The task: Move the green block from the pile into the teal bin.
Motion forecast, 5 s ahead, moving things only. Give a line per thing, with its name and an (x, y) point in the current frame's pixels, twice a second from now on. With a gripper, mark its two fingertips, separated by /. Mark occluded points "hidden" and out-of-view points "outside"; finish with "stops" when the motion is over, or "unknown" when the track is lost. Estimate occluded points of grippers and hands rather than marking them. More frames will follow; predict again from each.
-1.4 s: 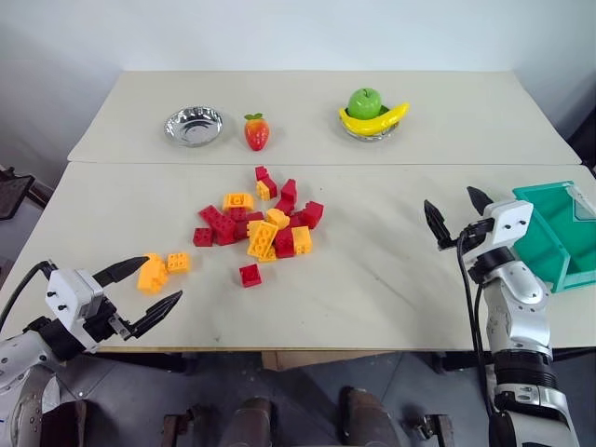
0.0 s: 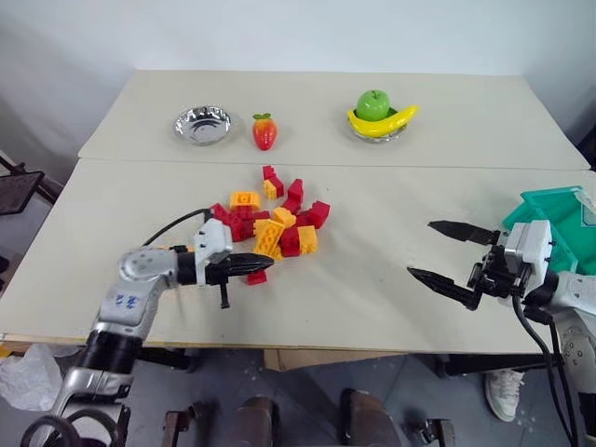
green block: hidden hidden (281, 214) (279, 214) (277, 214) (279, 214) (287, 213) (322, 209) (358, 204) (400, 230) (402, 231)
long yellow block: (268, 237) (268, 225) (266, 212) (263, 210) (262, 210) (264, 210) (265, 211) (267, 211) (270, 211) hidden hidden
wide yellow block: (245, 200) (245, 196) (244, 190) (241, 190) (239, 190) (241, 189) hidden hidden hidden (243, 188) (242, 189)
small yellow block: (284, 218) (282, 207) (279, 194) (276, 191) (275, 191) (277, 190) (277, 190) hidden hidden hidden hidden
left gripper: (274, 260)/(272, 264) (286, 251)/(283, 255) (289, 249)/(286, 253) (219, 242)/(230, 259) (151, 236)/(180, 269) (234, 185)/(244, 230) (285, 194)/(283, 235) (324, 194)/(322, 227) (362, 194)/(360, 219) (370, 223)/(371, 251) (309, 230)/(315, 266)
right gripper: (427, 223)/(407, 268) (418, 221)/(398, 265) (412, 222)/(391, 265) (408, 224)/(387, 268) (404, 225)/(385, 269) (426, 229)/(404, 271) (432, 232)/(406, 273) (458, 239)/(427, 277) (483, 246)/(448, 282) (495, 243)/(458, 277) (475, 230)/(445, 266)

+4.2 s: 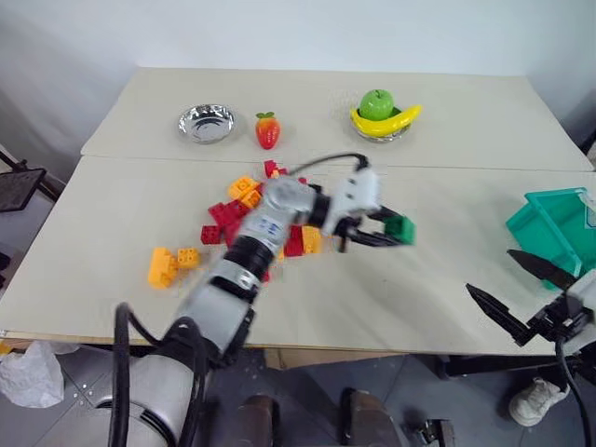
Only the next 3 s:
green block: (399, 229) (401, 230) (403, 231) (404, 232) (468, 221) (531, 210) hidden
left gripper: (406, 219)/(404, 242) (345, 226)/(348, 257) (284, 233)/(292, 271) (237, 237)/(250, 281) (260, 223)/(276, 267) (284, 209)/(301, 252) (310, 196)/(328, 238)
right gripper: (507, 250)/(466, 284) (487, 238)/(453, 273) (467, 225)/(440, 261) (435, 204)/(415, 240) (490, 199)/(469, 229) (545, 195)/(522, 217) (594, 197)/(590, 215)

